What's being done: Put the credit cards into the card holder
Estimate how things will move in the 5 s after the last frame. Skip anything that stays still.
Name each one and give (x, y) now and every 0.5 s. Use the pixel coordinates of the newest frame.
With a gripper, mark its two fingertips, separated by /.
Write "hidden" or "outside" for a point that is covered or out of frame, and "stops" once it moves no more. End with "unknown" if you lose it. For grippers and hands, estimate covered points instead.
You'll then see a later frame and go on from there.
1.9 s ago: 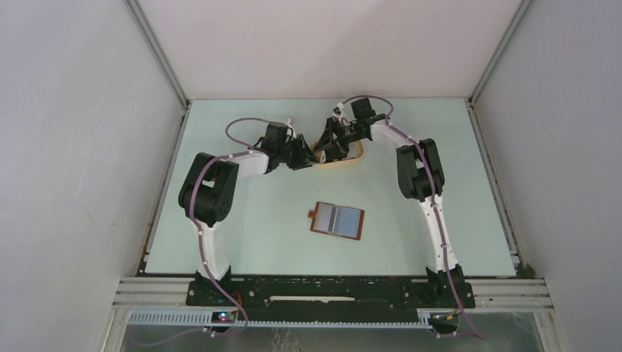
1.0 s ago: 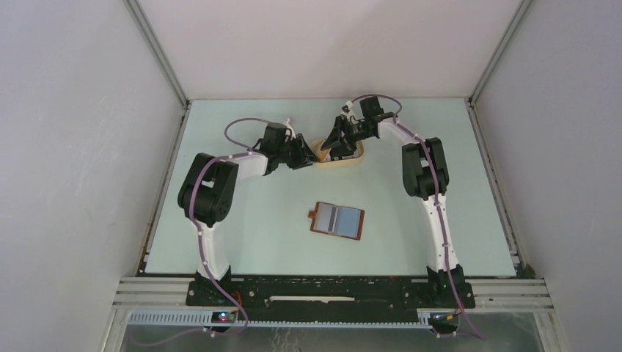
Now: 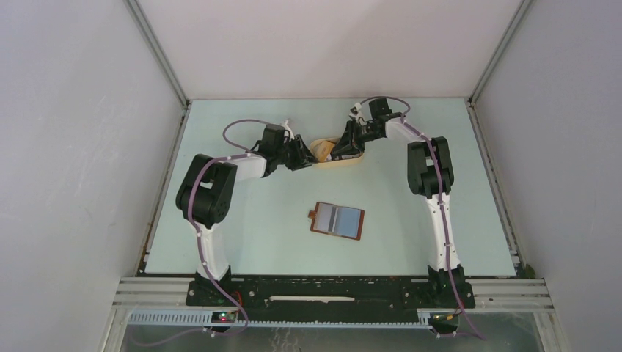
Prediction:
black credit card: (340, 152) (340, 151) (341, 149) (343, 144) (349, 152) (352, 163) (351, 170) (351, 181) (351, 198) (351, 205) (351, 211)
robot's left gripper: (312, 163)/(317, 161) (312, 163)/(317, 160) (312, 164)/(317, 161) (308, 159)/(318, 155) (313, 159)/(321, 150) (334, 169)/(336, 162) (341, 167)/(342, 165) (347, 173)/(347, 173) (349, 192)/(349, 192) stops
robot's right gripper: (333, 152)/(335, 154) (334, 155)/(334, 155) (340, 154)/(340, 154) (354, 142)/(354, 142) (362, 154)/(362, 154) (365, 168)/(365, 168) (362, 174)/(362, 174) (361, 180)/(362, 177) (355, 190)/(355, 187) (354, 191)/(354, 189) (353, 195)/(353, 195)

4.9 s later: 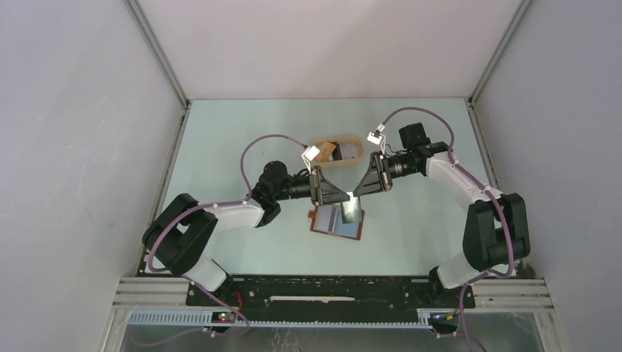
black credit card: (351, 208) (353, 227) (342, 217) (343, 216) (343, 217) (340, 218) stops
robot's left gripper: (349, 196)/(349, 197) (305, 180)/(319, 186) (290, 204)/(304, 202) (302, 221)/(311, 219) (310, 222)/(316, 220) (312, 222)/(316, 221) (314, 222)/(317, 221) (316, 222)/(319, 221) stops
robot's right gripper: (353, 194)/(353, 194) (356, 214)/(356, 214) (349, 206)/(349, 206) (351, 207)/(351, 207) (353, 207)/(353, 207) (349, 212)/(349, 212) (346, 212)/(346, 212) (341, 211)/(341, 211) (338, 208)/(345, 210) (347, 206)/(348, 206) (347, 220)/(347, 220)

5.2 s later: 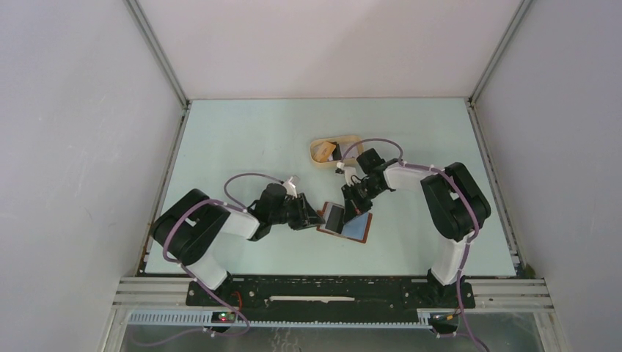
black credit card: (334, 219) (337, 218) (340, 217) (347, 209) (350, 205) (348, 205) stops
brown leather card holder: (344, 223) (346, 221) (348, 220) (355, 211) stops
robot's left gripper: (321, 223)/(325, 221) (324, 224)/(328, 222) (327, 223)/(328, 222) (335, 214)/(335, 214) (339, 213)/(341, 211) (342, 214)/(344, 212) (341, 214)/(347, 208) (317, 208)/(327, 204) (318, 203)/(330, 209) (319, 203)/(329, 211) (330, 207)/(335, 213)
robot's right gripper: (344, 222)/(344, 222) (340, 219)/(340, 219) (343, 218)/(347, 216) (353, 204)/(357, 204) (352, 203)/(359, 204) (349, 204)/(357, 205) stops

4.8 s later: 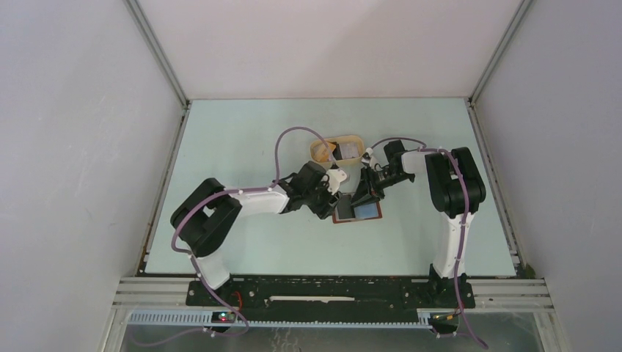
brown leather card holder: (356, 207) (357, 207) (354, 209) (358, 208) (353, 212) (347, 215) (343, 217) stops
robot's left gripper: (325, 203)/(333, 212) (333, 209)/(333, 209) (333, 212)/(333, 212) (337, 211)/(337, 211) (344, 201)/(344, 201) (346, 202)/(346, 202) (355, 207)/(355, 207) (355, 204)/(363, 210) (348, 167)/(357, 174) (324, 205)/(331, 207) (328, 214)/(335, 215)
robot's right gripper: (351, 203)/(354, 204) (352, 203)/(355, 205) (354, 201)/(357, 202) (380, 192)/(385, 192) (374, 199)/(379, 199) (355, 212)/(360, 212) (369, 201)/(373, 202) (370, 193)/(373, 194) (366, 185)/(368, 187) (351, 202)/(354, 202) (350, 207)/(353, 208)

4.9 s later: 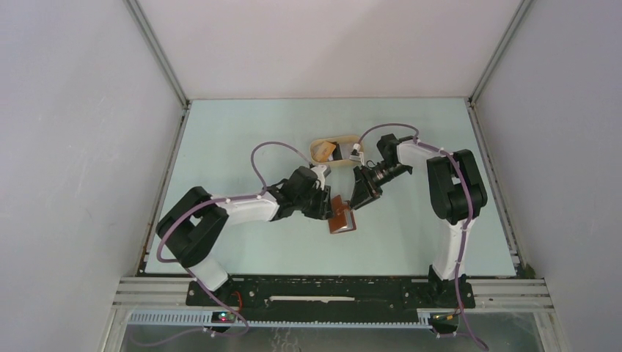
brown leather card holder: (341, 215) (346, 213) (346, 213) (345, 213) (346, 213) (346, 212) (346, 210) (340, 199) (336, 203) (333, 210) (333, 213)
robot's left gripper: (327, 214)/(334, 215) (328, 216)/(335, 218) (327, 217)/(334, 219) (329, 215)/(336, 216) (329, 208)/(338, 208) (324, 209)/(337, 204) (341, 208)/(342, 207) (339, 189)/(339, 189) (333, 199)/(333, 199) (336, 212)/(337, 218) (335, 209)/(341, 228)
robot's right gripper: (350, 207)/(353, 208) (357, 203)/(357, 203) (366, 198)/(366, 198) (343, 206)/(344, 206) (349, 209)/(350, 209) (350, 209)/(352, 209) (350, 209)/(352, 209) (372, 178)/(374, 178) (382, 175)/(383, 175) (382, 176)/(383, 176) (376, 179)/(377, 179)

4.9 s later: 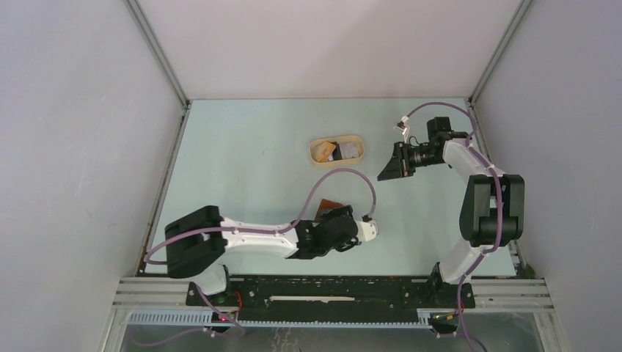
brown leather card holder: (333, 212) (333, 216) (333, 217) (331, 216) (329, 215) (327, 216) (324, 219) (323, 220) (323, 217) (324, 214) (325, 212)
robot's left gripper: (334, 211)/(340, 229) (317, 185)/(330, 191) (335, 215)/(337, 215) (331, 207)/(335, 208) (329, 209)/(331, 210) (324, 213)/(327, 213) (314, 213)/(320, 214) (309, 220)/(314, 219) (310, 220)/(314, 220) stops
robot's right gripper: (377, 178)/(379, 178) (361, 187)/(363, 185) (349, 212)/(351, 211) (344, 221)/(344, 221) (350, 206)/(352, 203) (347, 211)/(344, 198) (342, 218)/(337, 203) (340, 224)/(335, 210) (336, 218)/(335, 215) (337, 209)/(337, 209) (341, 208)/(343, 204)

